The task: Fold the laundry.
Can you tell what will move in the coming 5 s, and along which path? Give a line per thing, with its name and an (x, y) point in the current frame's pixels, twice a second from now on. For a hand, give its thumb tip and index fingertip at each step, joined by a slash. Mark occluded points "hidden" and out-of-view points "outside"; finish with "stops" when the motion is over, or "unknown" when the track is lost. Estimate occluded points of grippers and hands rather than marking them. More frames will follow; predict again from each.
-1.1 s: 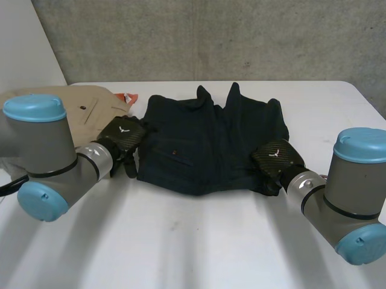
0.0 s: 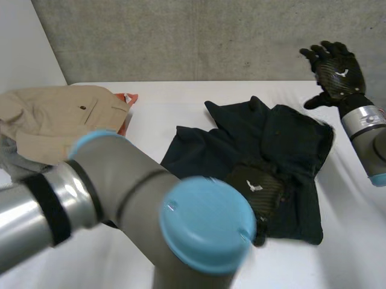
dark navy shorts: (244, 169) (251, 170) (252, 166) (218, 97) (194, 82) (174, 103) (155, 124) (179, 94) (186, 96) (206, 147) (206, 165)
left robot hand: (259, 243)/(289, 182) (175, 178)/(196, 125) (162, 195)/(179, 165) outside outside outside (81, 24)/(92, 15) (39, 9)/(48, 3) outside (124, 87)/(125, 29) (143, 225)/(162, 166)
right robot hand: (306, 106)/(301, 51) (312, 161)/(303, 116) (293, 220)/(283, 194) outside outside outside (239, 131)/(234, 105) (296, 39)/(280, 18) outside (284, 85)/(273, 47) (295, 192)/(271, 148)

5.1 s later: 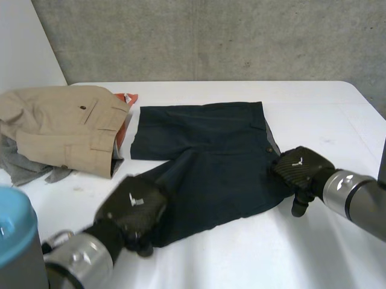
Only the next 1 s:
left robot hand: (147, 252)/(170, 194) (147, 244)/(166, 202) (147, 238)/(163, 208)
right robot hand: (297, 214)/(271, 169) (294, 208)/(274, 176) (293, 204)/(276, 182)

